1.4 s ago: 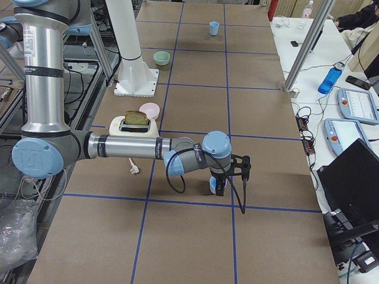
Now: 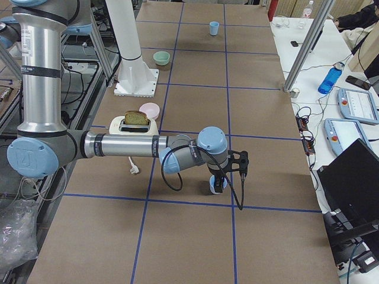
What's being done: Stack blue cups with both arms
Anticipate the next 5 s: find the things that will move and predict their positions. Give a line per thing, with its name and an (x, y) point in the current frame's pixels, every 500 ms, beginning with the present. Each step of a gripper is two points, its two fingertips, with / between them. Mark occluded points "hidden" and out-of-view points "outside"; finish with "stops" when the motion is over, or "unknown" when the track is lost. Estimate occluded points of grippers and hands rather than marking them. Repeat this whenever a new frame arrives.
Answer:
robot's left gripper: outside (228, 5)/(226, 9) (228, 10)/(226, 14) (226, 13)/(223, 17) (223, 16)/(221, 20) (222, 18)/(219, 22) (220, 21)/(217, 24) (219, 24)/(219, 24) (220, 22)/(220, 23) (223, 22)/(223, 22) (222, 30)/(222, 30)
robot's right gripper: (222, 166)/(221, 187) (220, 165)/(219, 185) (220, 162)/(219, 183) (219, 162)/(219, 183) (220, 162)/(219, 183) (219, 163)/(218, 184) (219, 164)/(217, 185) (218, 167)/(216, 187) (215, 174)/(214, 195) (222, 178)/(221, 199) (220, 177)/(220, 196)

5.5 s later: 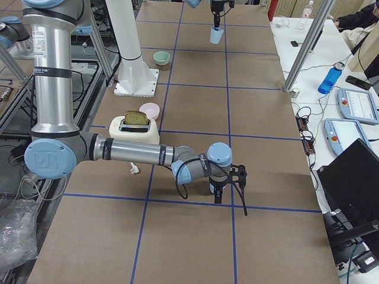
light blue cup: (216, 35) (213, 38) (211, 40) (209, 44) (209, 51) (209, 59) (209, 67) (209, 73) (208, 76) (207, 80) (206, 81)
light blue cup: (217, 185) (217, 185) (217, 185) (217, 185) (222, 180) (231, 169) (241, 157) (246, 149) (249, 142) (251, 136) (252, 135)
robot's left gripper: (218, 32)/(218, 32) (214, 35)/(214, 35) (213, 36)/(213, 36) (211, 42)/(211, 42) (211, 45)/(211, 45) (211, 53)/(211, 53) (210, 63)/(210, 63) (212, 70)/(212, 70) (210, 73)/(210, 74) (209, 75)/(209, 75) (209, 76)/(209, 78)
robot's right gripper: (218, 181)/(218, 200) (217, 185)/(217, 204) (217, 184)/(218, 203) (217, 187)/(218, 201) (219, 192)/(219, 194) (226, 187)/(226, 188) (242, 166)/(242, 167) (251, 144)/(251, 145) (252, 140)/(252, 141) stops

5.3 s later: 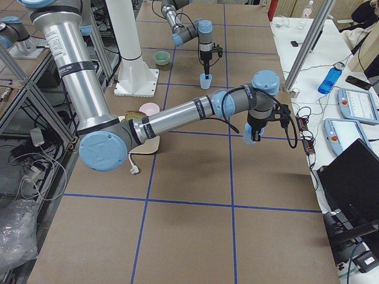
light blue cup: (253, 134) (245, 110) (229, 91) (216, 77) (214, 74) (212, 71) (210, 69) (209, 68) (208, 69) stops
robot's left gripper: (209, 72)/(209, 78) (217, 49)/(216, 55) (232, 20)/(230, 24) (240, 4)/(237, 8) outside/(238, 0) outside stops
robot's right gripper: (253, 138)/(253, 139) (246, 115)/(246, 115) (228, 91)/(227, 92) (212, 79)/(212, 79) (208, 73)/(208, 74) (208, 70)/(208, 71) (209, 68)/(208, 69) (207, 69)/(207, 70) (206, 71)/(206, 71) stops

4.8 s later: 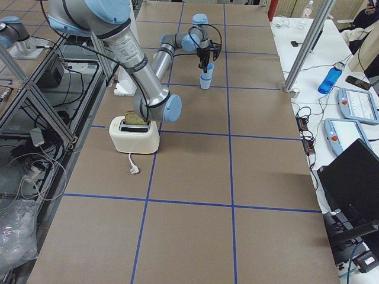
robot's right gripper: (206, 73)/(205, 73) (205, 73)/(205, 74) (206, 73)/(205, 73) (206, 72)/(205, 75) (213, 65)/(209, 74) (229, 72)/(226, 83) (235, 99)/(236, 113) (235, 126)/(238, 142) (234, 138)/(236, 155) (236, 139)/(239, 156) (237, 140)/(240, 157)

